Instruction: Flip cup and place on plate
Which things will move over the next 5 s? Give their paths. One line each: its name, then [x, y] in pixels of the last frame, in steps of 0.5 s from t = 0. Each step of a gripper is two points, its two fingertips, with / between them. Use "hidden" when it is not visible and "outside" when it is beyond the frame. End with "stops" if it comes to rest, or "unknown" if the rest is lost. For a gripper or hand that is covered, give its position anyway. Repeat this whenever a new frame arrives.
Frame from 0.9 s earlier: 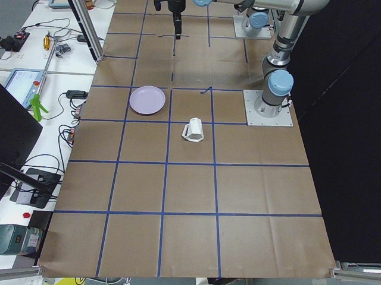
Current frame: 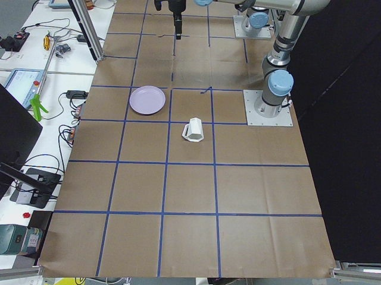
black two-finger gripper: [179, 39]/[179, 35] [183, 60]/[183, 56] [187, 81]/[187, 76] [193, 108]/[193, 101] [198, 136]/[198, 128] [199, 138]/[199, 131] [199, 136]/[199, 129] [198, 135]/[198, 127] [197, 134]/[197, 127] [196, 133]/[196, 128] [196, 128]/[196, 125]

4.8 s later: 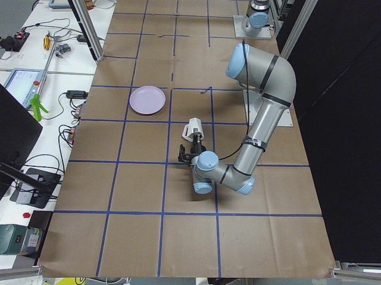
white faceted cup: [193, 129] [192, 122] [191, 116] [177, 100] [161, 82] [151, 79] [145, 81] [138, 84] [142, 87] [147, 91] [150, 93]
black two-finger gripper: [196, 131]/[196, 129] [195, 123]/[195, 121] [194, 115]/[194, 113] [180, 96]/[180, 94] [163, 75]/[163, 73] [154, 72]/[154, 69] [148, 74]/[147, 72] [141, 76]/[141, 74] [144, 81]/[142, 78] [147, 86]/[145, 82] [146, 84]/[149, 78]

